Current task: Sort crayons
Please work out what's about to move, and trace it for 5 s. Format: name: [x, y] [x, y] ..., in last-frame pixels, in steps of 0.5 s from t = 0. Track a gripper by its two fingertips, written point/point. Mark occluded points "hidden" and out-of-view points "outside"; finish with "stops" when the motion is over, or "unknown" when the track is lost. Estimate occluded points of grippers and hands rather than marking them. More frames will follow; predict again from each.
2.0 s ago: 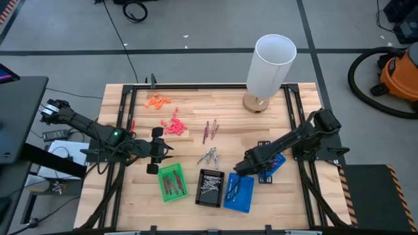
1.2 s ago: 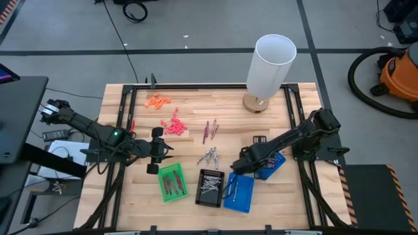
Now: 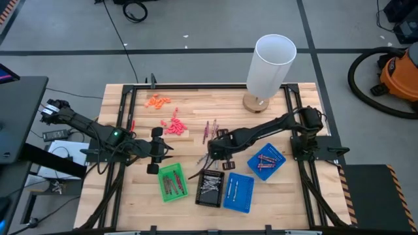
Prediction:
robot's right gripper: [220, 154]/[220, 150] [213, 139]/[214, 135] [213, 137]/[214, 132] [216, 134]/[215, 130] [219, 138]/[218, 134] [224, 145]/[224, 145] [231, 145]/[231, 145] [239, 146]/[239, 145] [247, 149]/[247, 148] [260, 159]/[260, 158] [265, 166]/[265, 165]

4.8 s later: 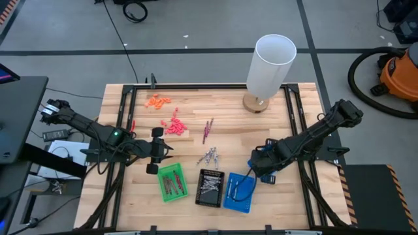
gray crayon: [217, 163] [217, 163] [217, 163] [217, 163] hidden hidden hidden [238, 167] [238, 167] hidden hidden
robot's right gripper: [264, 164]/[264, 163] [267, 163]/[267, 163] [269, 165]/[270, 161] [246, 155]/[247, 152] [222, 155]/[223, 150] [214, 154]/[217, 147] [219, 156]/[222, 149] [222, 153]/[222, 152] [222, 152]/[223, 151] [225, 161]/[225, 160] [238, 187]/[238, 186]

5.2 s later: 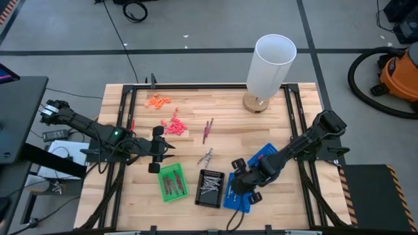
robot's right gripper: [238, 187]/[237, 184] [236, 175]/[234, 171] [240, 167]/[237, 164] [239, 168]/[236, 164] [238, 168]/[236, 166] [232, 162]/[231, 161] [229, 163]/[228, 163] [240, 180]/[239, 180] [240, 188]/[237, 186] [231, 180]/[228, 177] [220, 160]/[218, 157]

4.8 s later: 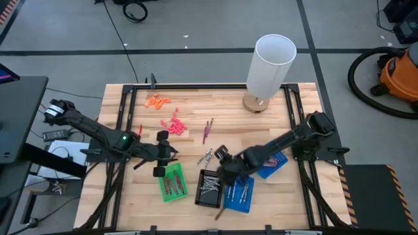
gray crayon: [203, 158] [203, 158] [203, 158] [201, 157] [196, 158] stops
robot's left gripper: [179, 152]/[178, 159] [180, 153]/[180, 159] [182, 150]/[182, 156] [185, 149]/[185, 156] [184, 150]/[184, 156] [186, 137]/[187, 143] [191, 127]/[192, 133] [192, 129]/[193, 133] [192, 132]/[192, 132] [194, 132]/[195, 132] [208, 149]/[208, 150]
robot's right gripper: [225, 169]/[222, 165] [214, 153]/[212, 149] [209, 152]/[207, 149] [210, 152]/[208, 148] [211, 153]/[209, 150] [207, 146]/[205, 142] [207, 148]/[206, 145] [205, 151]/[204, 148] [209, 148]/[208, 145] [216, 141]/[216, 137] [231, 127]/[233, 124]

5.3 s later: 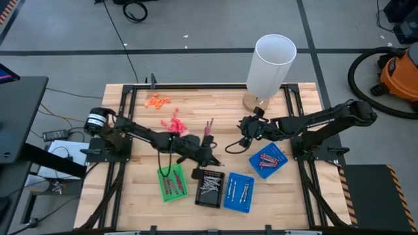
gray crayon: [243, 195] [243, 195] [243, 195] [243, 195] hidden hidden hidden [234, 192] stops
robot's left gripper: [219, 163]/[219, 163] [233, 181]/[233, 181] [241, 191]/[241, 191] [243, 192]/[242, 193] [238, 192]/[237, 192] [242, 191]/[238, 192] [243, 184]/[239, 186] [235, 175]/[231, 178] [220, 149]/[218, 155] [209, 137]/[209, 142] [202, 133]/[205, 138]

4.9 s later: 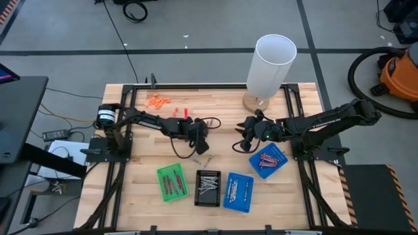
pink crayon: [211, 126] [211, 126] [211, 126] [218, 125] [230, 124] hidden hidden hidden hidden hidden hidden
pink crayon: hidden hidden hidden [221, 132] [226, 128] [230, 125] stops
robot's left gripper: [201, 134]/[203, 138] [203, 132]/[207, 136] [201, 134]/[204, 138] [198, 136]/[198, 137] [196, 136]/[196, 136] [194, 162]/[194, 163] [182, 177]/[182, 177] [177, 176]/[176, 177] [172, 178]/[172, 178] [174, 177]/[171, 180] [179, 175]/[175, 180]
robot's right gripper: [235, 129]/[237, 125] [234, 128]/[236, 124] [234, 128]/[236, 125] [234, 129]/[236, 125] [235, 129]/[237, 126] [247, 122]/[249, 120] stops

